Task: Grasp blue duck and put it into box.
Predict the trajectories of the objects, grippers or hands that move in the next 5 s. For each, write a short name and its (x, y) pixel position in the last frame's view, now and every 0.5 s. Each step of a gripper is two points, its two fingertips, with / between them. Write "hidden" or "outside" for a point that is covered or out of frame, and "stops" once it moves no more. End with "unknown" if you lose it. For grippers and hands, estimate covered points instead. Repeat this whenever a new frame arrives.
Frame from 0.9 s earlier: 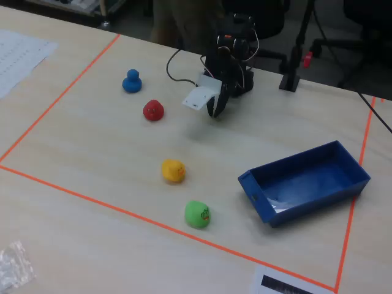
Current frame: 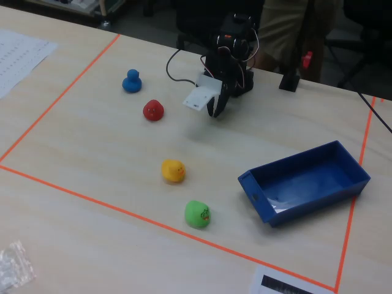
blue rubber duck: (132, 82) (132, 82) (132, 82) (132, 82) (132, 82) (132, 82) (132, 82) (131, 82) (129, 80) (149, 82) (254, 115)
gripper: (213, 117)/(213, 117) (210, 117)/(210, 117) (149, 76)/(155, 85) (112, 43)/(113, 58) (120, 70)/(122, 86) (119, 72)/(120, 88) (127, 74)/(129, 91) (129, 79)/(130, 95) (131, 81)/(132, 85) (133, 85)/(133, 88) (258, 124)/(263, 125)

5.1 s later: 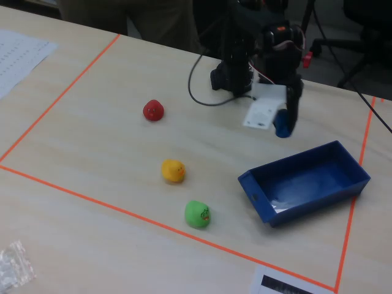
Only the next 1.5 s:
blue rubber duck: (282, 124) (298, 159) (318, 174) (330, 178)
gripper: (281, 134)/(286, 135) (292, 170)/(308, 173) (233, 134)/(237, 135) (211, 123)/(211, 123)

